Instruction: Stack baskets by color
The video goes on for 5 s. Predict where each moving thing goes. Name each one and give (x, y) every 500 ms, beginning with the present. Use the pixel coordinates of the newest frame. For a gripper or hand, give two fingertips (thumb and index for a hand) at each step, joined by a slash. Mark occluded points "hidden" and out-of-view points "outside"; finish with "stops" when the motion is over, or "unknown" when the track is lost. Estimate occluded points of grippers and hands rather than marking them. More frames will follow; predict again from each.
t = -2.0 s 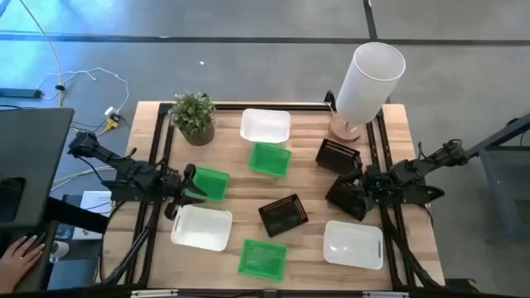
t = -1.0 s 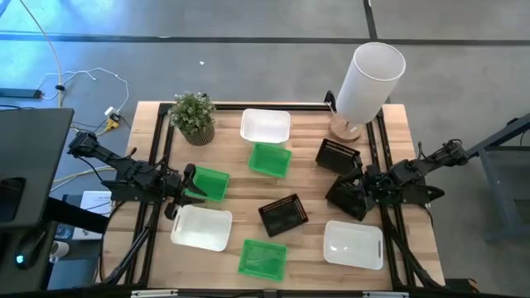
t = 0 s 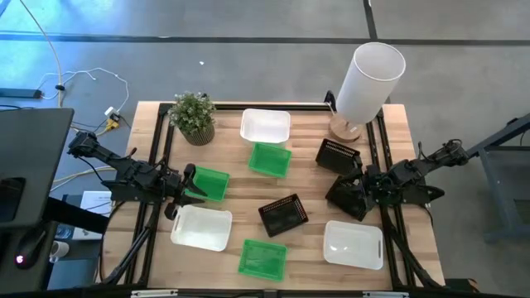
robot's right gripper: (336, 188)/(334, 182) (336, 188)/(334, 182) (336, 188)/(334, 182) (336, 188)/(334, 182) (336, 188)/(334, 182) (336, 187)/(335, 182) (339, 180)/(337, 174) (334, 187)/(335, 183) (336, 200)/(338, 195) (335, 205)/(338, 201) (334, 206)/(337, 201)

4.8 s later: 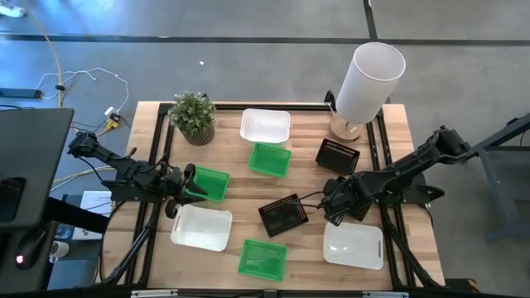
black perforated basket: (349, 198) (349, 198) (344, 189) (338, 181) (333, 172) (336, 160) (339, 147) (340, 151) (340, 153) stops
robot's right gripper: (335, 206)/(338, 201) (333, 207)/(337, 203) (336, 207)/(336, 207) (328, 199)/(328, 199) (325, 174)/(325, 174) (331, 157)/(331, 157) (329, 156)/(329, 156) (331, 159)/(331, 159) (331, 162)/(331, 162) stops

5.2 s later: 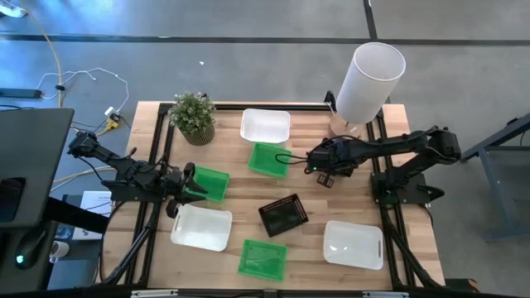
green plastic basket: (207, 183) (207, 183) (207, 183) (207, 183) (207, 183) (207, 183) (207, 182) (223, 173) (236, 159) (248, 149) (259, 143)
robot's left gripper: (208, 194)/(206, 199) (206, 189)/(204, 194) (207, 190)/(206, 196) (207, 201)/(206, 206) (210, 197)/(209, 202) (210, 195)/(209, 200) (210, 197)/(210, 198) (228, 187)/(228, 187) (246, 165)/(246, 165) (257, 155)/(257, 155) (262, 158)/(262, 158)
robot's right gripper: (327, 164)/(329, 159) (319, 163)/(321, 159) (317, 165)/(319, 161) (317, 165)/(319, 161) (317, 165)/(319, 161) (317, 165)/(319, 161) (316, 167)/(318, 162) (313, 165)/(315, 161) (318, 149)/(321, 146) (325, 146)/(329, 143) (338, 142)/(342, 139)

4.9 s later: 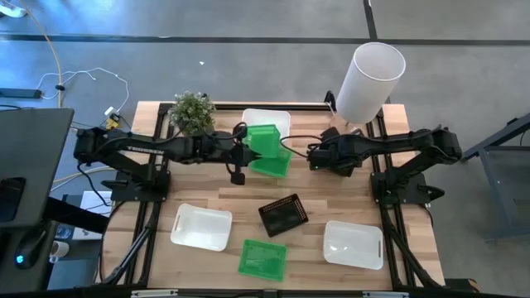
green plastic basket: (258, 142) (262, 148) (265, 154) (266, 157) stops
robot's left gripper: (261, 156)/(261, 156) (266, 163)/(266, 163) (268, 169)/(268, 169) (267, 170)/(267, 170) (267, 169)/(266, 171) (266, 167)/(264, 173) (257, 167)/(255, 174) (240, 165)/(238, 173) (232, 167)/(230, 175) stops
robot's right gripper: (333, 143)/(338, 140) (342, 141)/(347, 139) (342, 142)/(347, 139) (342, 142)/(347, 140) (342, 142)/(347, 140) (340, 146)/(344, 144) (328, 160)/(332, 157) (323, 185)/(327, 182) (333, 209)/(335, 205) (342, 222)/(343, 217) (344, 225)/(344, 219)

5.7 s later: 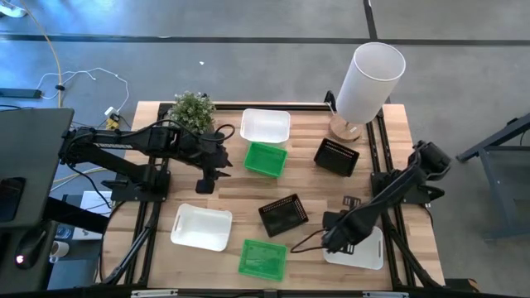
white plastic basket: (354, 245) (351, 241) (348, 236) (337, 219) (314, 183) (297, 143) (285, 105) (280, 89) (270, 92) (267, 101) (266, 107)
human hand: outside outside outside outside outside outside outside outside outside (304, 296)/(310, 291) (290, 292)/(293, 283)
robot's left gripper: (232, 167)/(230, 175) (232, 163)/(231, 171) (225, 160)/(224, 169) stops
robot's right gripper: (344, 228)/(345, 222) (345, 224)/(345, 224) (346, 216)/(346, 216) (339, 197)/(339, 197) (319, 161)/(319, 161) (301, 117)/(301, 117) (295, 84)/(295, 84) (295, 70)/(295, 70) (279, 72)/(279, 72) (270, 82)/(270, 82) (264, 90)/(264, 90)

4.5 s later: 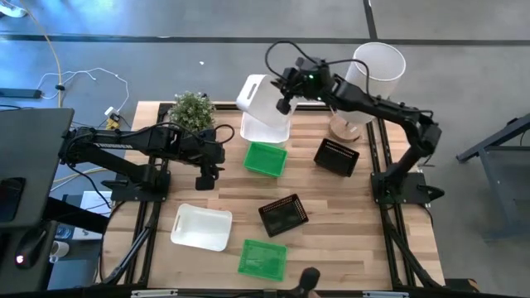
white plastic basket: (267, 100) (266, 106) (270, 116) (271, 121) (275, 122) (279, 123) stops
white plastic basket: (265, 126) (265, 126) (265, 126) (269, 127) (273, 127) (277, 127) stops
human hand: (305, 296)/(311, 291) (291, 292)/(294, 284) (285, 288)/(288, 278) (284, 287)/(287, 276) (285, 285)/(288, 274) (286, 284)/(290, 272) (288, 282)/(292, 269) (290, 280)/(295, 268) (293, 280)/(297, 267) (298, 280)/(303, 267) (298, 280)/(302, 267)
robot's right gripper: (271, 82)/(271, 82) (264, 89)/(264, 89) (263, 99)/(263, 99) (264, 104)/(264, 104) (268, 110)/(268, 110) (271, 111)/(270, 107) (271, 106)/(271, 103) (273, 105)/(273, 105) (274, 103)/(274, 103) (276, 102)/(276, 102) (275, 108)/(275, 108)

